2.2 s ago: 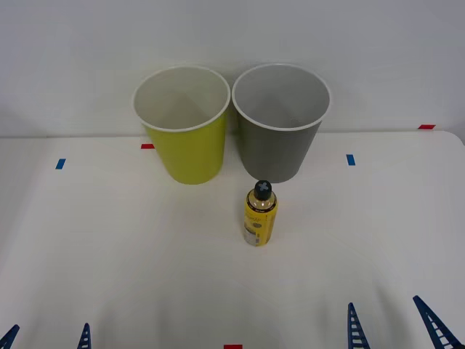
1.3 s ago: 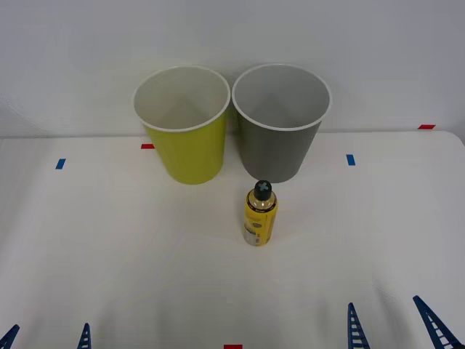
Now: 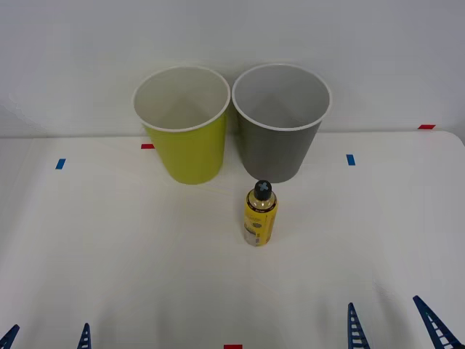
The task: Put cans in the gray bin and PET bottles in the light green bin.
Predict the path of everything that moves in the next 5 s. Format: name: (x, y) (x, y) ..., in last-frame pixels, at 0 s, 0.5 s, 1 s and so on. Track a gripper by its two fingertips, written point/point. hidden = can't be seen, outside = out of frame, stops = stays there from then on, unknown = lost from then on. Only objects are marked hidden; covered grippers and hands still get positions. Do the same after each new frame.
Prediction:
yellow-labeled PET bottle with black cap: (260, 214) (260, 214) (260, 214) (260, 214) (260, 214) (260, 214) (260, 214) (260, 214) (262, 214) (266, 212) (273, 201)
robot's right gripper: (354, 306)/(414, 299) (354, 306)/(414, 299) (354, 306)/(414, 299) (346, 316)/(405, 307) (304, 294)/(357, 274) (272, 257)/(322, 239) (250, 227)/(298, 212) (237, 212)/(283, 197) (236, 203)/(278, 189) (253, 198)/(262, 195) (265, 190)/(273, 187)

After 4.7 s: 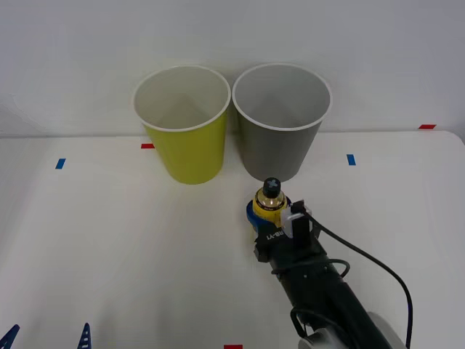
yellow-labeled PET bottle with black cap: (268, 212) (278, 192) (275, 149) (245, 93) (205, 46) (178, 33) (171, 72) (181, 137) (178, 136) stops
robot's right gripper: (257, 197)/(264, 194) (270, 184)/(278, 180) (261, 140)/(269, 135) (228, 81)/(237, 76) (180, 17)/(190, 14) (153, 11)/(162, 7) (138, 10)/(157, 1) (103, 5)/outside (153, 33)/(211, 7) (216, 108)/(269, 81) (249, 154)/(301, 130)

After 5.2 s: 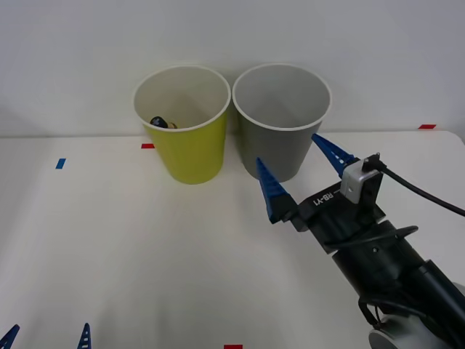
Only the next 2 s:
yellow-labeled PET bottle with black cap: (178, 140) (183, 144) (196, 137) (194, 139) (192, 140)
robot's right gripper: (259, 160)/(311, 137) (300, 198)/(355, 176) (312, 220)/(370, 202) (341, 279)/(403, 264) (350, 305)/(413, 295)

